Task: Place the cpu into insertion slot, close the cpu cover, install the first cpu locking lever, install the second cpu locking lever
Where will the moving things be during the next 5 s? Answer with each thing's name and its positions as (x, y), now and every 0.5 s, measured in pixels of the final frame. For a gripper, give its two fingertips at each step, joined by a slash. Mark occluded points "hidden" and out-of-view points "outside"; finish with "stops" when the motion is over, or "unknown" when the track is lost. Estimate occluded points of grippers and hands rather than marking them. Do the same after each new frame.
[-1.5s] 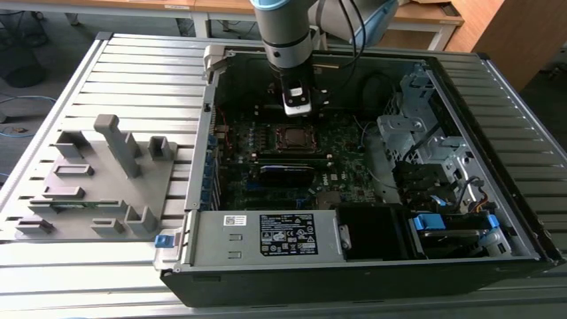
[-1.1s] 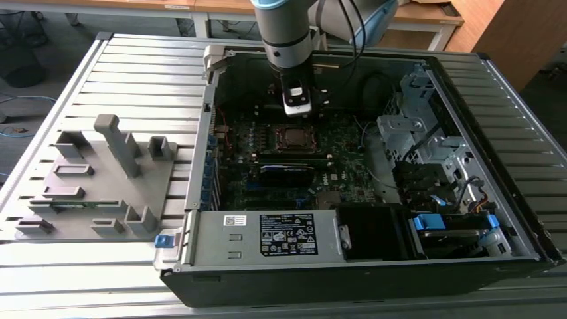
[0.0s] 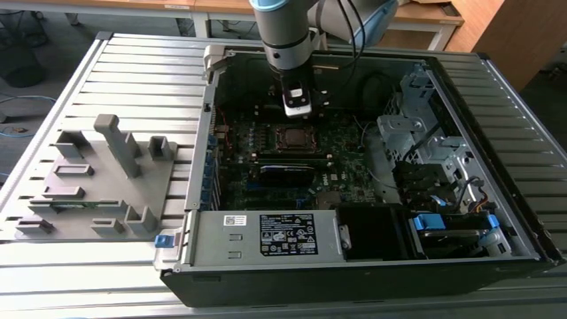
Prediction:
gripper: (305, 123)/(305, 123) (305, 122)/(305, 122) (305, 119)/(305, 119) (306, 115)/(306, 115) (306, 110)/(306, 110) (307, 110)/(306, 110) (304, 111)/(304, 111) stops

